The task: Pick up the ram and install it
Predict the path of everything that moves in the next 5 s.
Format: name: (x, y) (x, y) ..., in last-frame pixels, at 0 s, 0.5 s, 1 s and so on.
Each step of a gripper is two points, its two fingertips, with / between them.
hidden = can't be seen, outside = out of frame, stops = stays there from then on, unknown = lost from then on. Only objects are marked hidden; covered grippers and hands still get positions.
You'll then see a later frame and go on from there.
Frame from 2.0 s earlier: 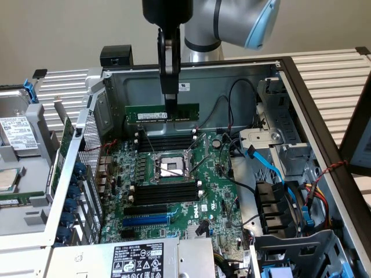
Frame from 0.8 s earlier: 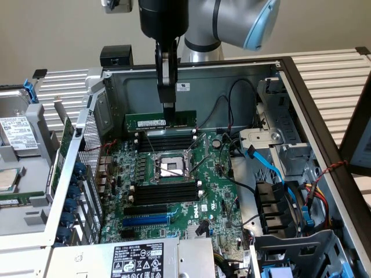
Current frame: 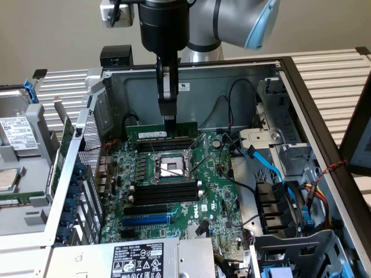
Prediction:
green RAM stick: (162, 132) (163, 137) (163, 142) (163, 146) (164, 150) (164, 155) (164, 158) (165, 162) (165, 166) (166, 169) (166, 172)
black robot gripper: (170, 132)/(170, 129) (171, 137)/(171, 134) (171, 142)/(171, 139) (172, 146)/(172, 143) (172, 150)/(172, 147) (172, 155)/(172, 152) (172, 158)/(172, 155) (173, 162)/(173, 159) (173, 166)/(173, 163) (173, 169)/(173, 166) (173, 172)/(173, 170)

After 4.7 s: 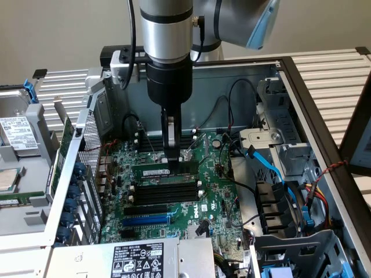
green RAM stick: (166, 170) (166, 174) (166, 177) (166, 178) (166, 180) (166, 182) (166, 183) (166, 184) (166, 185) stops
black robot gripper: (173, 170)/(173, 167) (173, 174)/(173, 171) (173, 177)/(173, 174) (173, 178)/(173, 176) (173, 180)/(173, 177) (173, 182)/(173, 179) (173, 183)/(173, 180) (173, 184)/(173, 181) (173, 185)/(173, 183) stops

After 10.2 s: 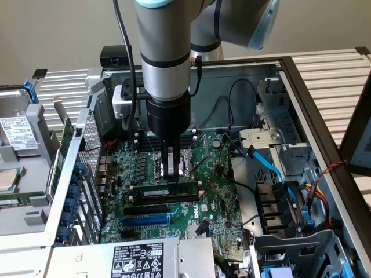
black robot gripper: (172, 191)/(172, 188) (172, 191)/(172, 188) (172, 191)/(172, 188) (172, 192)/(172, 189) (171, 190)/(171, 186) (170, 188)/(170, 183) (169, 185)/(168, 180) (168, 184)/(168, 178) stops

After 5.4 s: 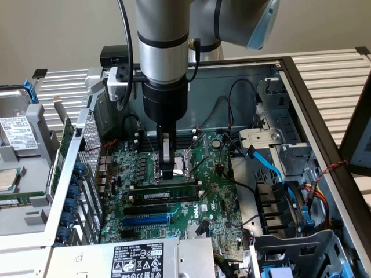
black robot gripper: (168, 180)/(168, 178) (168, 183)/(168, 181) (167, 185)/(167, 184) (167, 187)/(167, 185) (167, 187)/(167, 185) (168, 188)/(168, 186) stops

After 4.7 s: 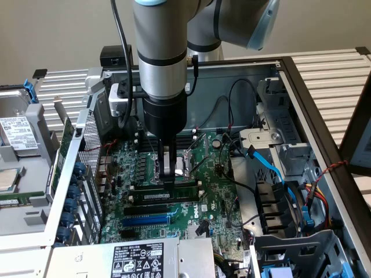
black robot gripper: (169, 190)/(169, 188) (169, 190)/(169, 188) (169, 190)/(169, 188) (169, 190)/(169, 189) (168, 191)/(168, 189) (168, 191)/(168, 189) (168, 188)/(168, 186) (168, 185)/(168, 183) stops

